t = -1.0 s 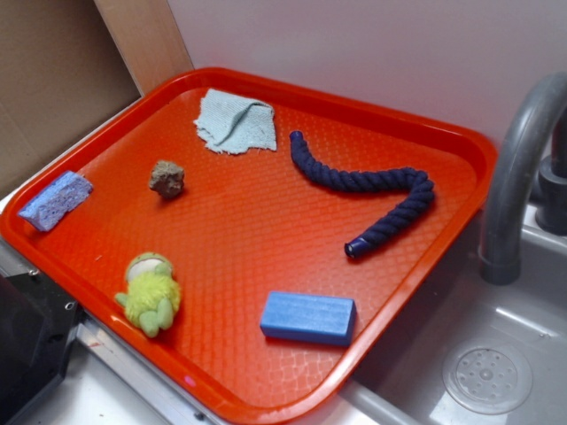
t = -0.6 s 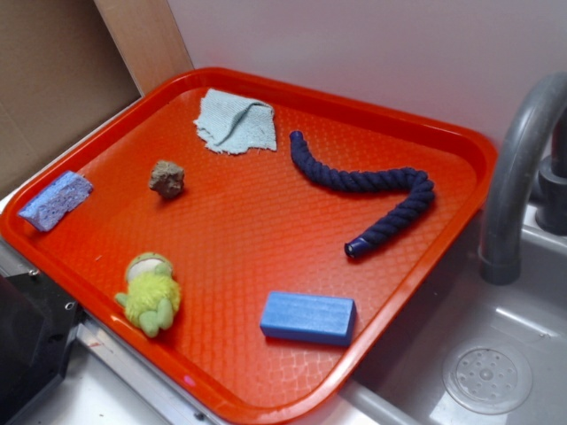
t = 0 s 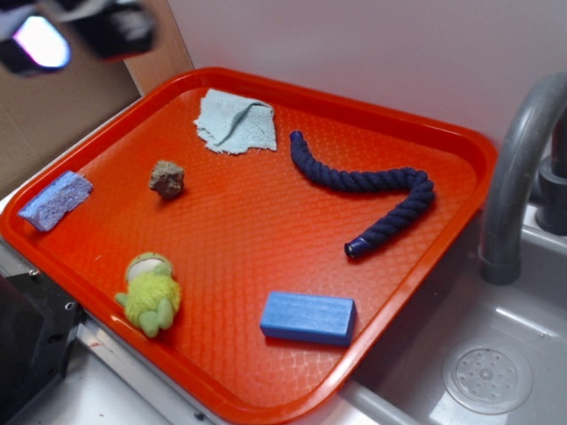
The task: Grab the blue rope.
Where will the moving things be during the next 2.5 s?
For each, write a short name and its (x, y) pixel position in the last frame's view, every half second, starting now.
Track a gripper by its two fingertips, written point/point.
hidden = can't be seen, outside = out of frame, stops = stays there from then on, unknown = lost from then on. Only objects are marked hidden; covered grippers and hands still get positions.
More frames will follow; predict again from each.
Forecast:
robot's right gripper: (74, 67)/(141, 52) (225, 95)/(306, 50) (292, 124)/(362, 85) (295, 155)/(354, 125) (313, 177)/(364, 157) (313, 176)/(339, 169)

